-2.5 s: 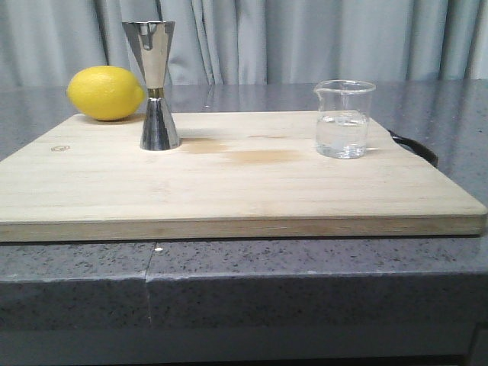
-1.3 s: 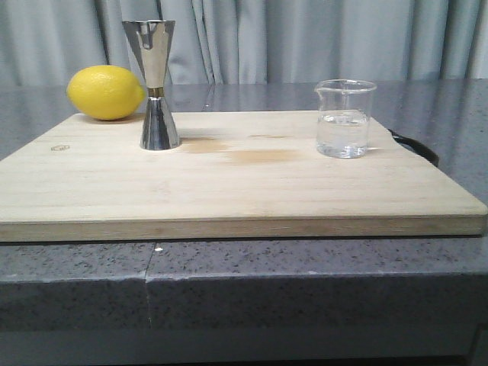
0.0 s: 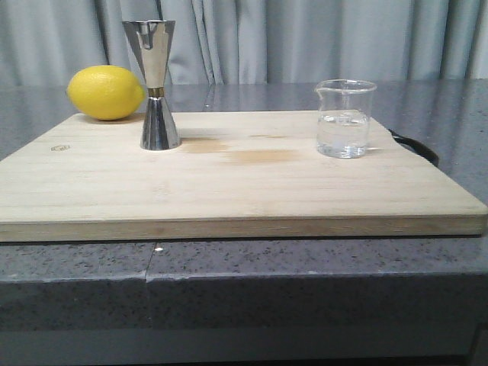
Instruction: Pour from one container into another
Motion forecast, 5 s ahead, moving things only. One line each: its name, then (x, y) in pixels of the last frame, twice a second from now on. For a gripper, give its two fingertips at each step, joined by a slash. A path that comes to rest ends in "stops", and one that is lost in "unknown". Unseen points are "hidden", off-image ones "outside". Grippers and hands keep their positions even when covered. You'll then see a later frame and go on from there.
robot's left gripper: outside outside outside outside outside outside (3, 9)/outside (101, 74)/(117, 70) (156, 77)/(168, 74) (178, 73)/(189, 71) (182, 70)/(188, 69)

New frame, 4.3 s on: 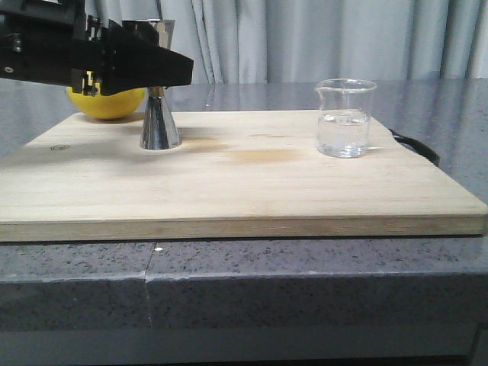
steel hourglass jigger: (155, 85) (155, 84) (156, 80) (157, 76) stops
small clear glass beaker: (345, 119) (345, 119) (345, 119) (345, 119) (345, 119) (345, 119) (345, 119) (345, 118) (348, 115) (304, 52) (258, 1)
robot's right gripper: outside outside outside (370, 0)/(428, 8) (364, 81)/(421, 78) (322, 106)/(376, 99) (301, 120)/(351, 112) (305, 122)/(341, 116) (308, 119)/(344, 113) (278, 64)/(313, 61) outside

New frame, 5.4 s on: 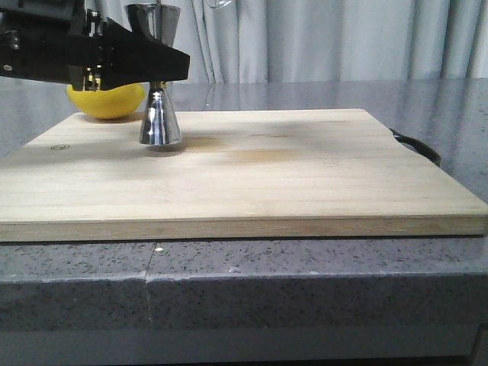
robot's right gripper: outside outside outside outside outside outside outside outside outside outside (323, 3)/(358, 1)

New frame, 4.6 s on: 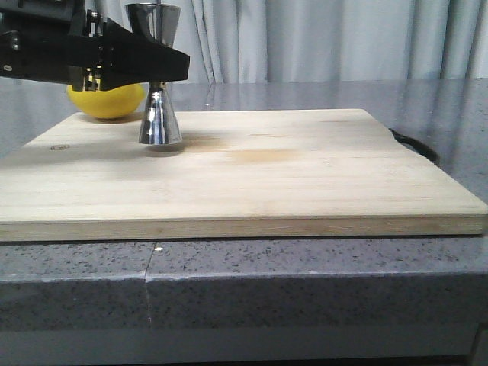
steel hourglass jigger: (157, 74) (157, 74) (157, 74) (157, 74) (157, 74) (157, 74) (160, 72) (172, 64) (186, 75) (192, 85) (188, 87)
small clear glass beaker: hidden hidden (381, 87) (374, 96) (362, 112) (360, 115) stops
robot's left gripper: (183, 68)/(189, 67) (183, 68)/(188, 67) (183, 68)/(188, 67) (183, 68)/(188, 67) (183, 68)/(188, 67) (183, 68)/(188, 67) (183, 68)/(188, 67) (189, 66)/(194, 66) (219, 48)/(224, 50) (221, 76)/(226, 79) (220, 75)/(228, 79)
robot's right gripper: outside (329, 21)/(365, 20) (352, 66)/(390, 64) (330, 110)/(366, 104) (324, 120)/(361, 113) (326, 114)/(388, 102) (362, 27)/(431, 23) (363, 26)/(432, 22) (363, 27)/(432, 23) (363, 26)/(432, 21) (362, 46)/(430, 40)

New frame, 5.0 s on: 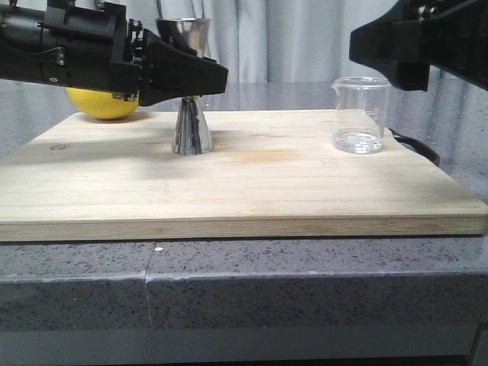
robot's left gripper: (220, 75)/(228, 79) (174, 73)/(181, 75) outside/(8, 72) outside outside stops
robot's right gripper: (362, 46)/(431, 40) outside outside outside outside stops

